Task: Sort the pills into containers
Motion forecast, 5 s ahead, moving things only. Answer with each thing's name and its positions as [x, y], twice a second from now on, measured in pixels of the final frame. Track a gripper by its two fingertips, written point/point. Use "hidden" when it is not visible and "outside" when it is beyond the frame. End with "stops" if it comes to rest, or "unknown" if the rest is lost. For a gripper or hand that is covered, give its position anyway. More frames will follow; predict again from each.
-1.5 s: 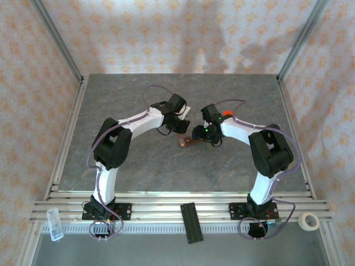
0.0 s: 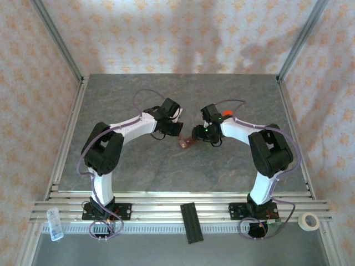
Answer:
robot's left gripper: [178, 132]/[178, 132] [179, 140]/[180, 140] [175, 135]/[175, 135] [178, 143]/[178, 143] [185, 144]/[185, 144] [190, 147]/[190, 147] [193, 149]/[193, 149] [194, 149]/[195, 149] [194, 147]/[194, 147] [197, 143]/[197, 143] [176, 118]/[182, 120]
robot's right gripper: [195, 138]/[206, 140] [195, 137]/[206, 139] [195, 137]/[206, 139] [195, 137]/[206, 139] [195, 137]/[206, 139] [195, 137]/[206, 139] [195, 137]/[205, 139] [195, 137]/[205, 139] [195, 137]/[205, 139] [195, 136]/[205, 138] [195, 119]/[206, 122]

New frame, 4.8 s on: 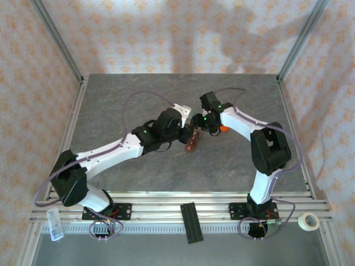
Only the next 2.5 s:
robot's left gripper: [191, 127]/[193, 128] [142, 100]/[163, 104] [99, 108]/[120, 106] [104, 121]/[124, 121] [110, 126]/[129, 126] [110, 121]/[129, 121]
robot's right gripper: [193, 127]/[205, 129] [210, 99]/[226, 105] [259, 99]/[277, 113] [262, 112]/[279, 124] [252, 125]/[270, 134] [244, 121]/[263, 128]

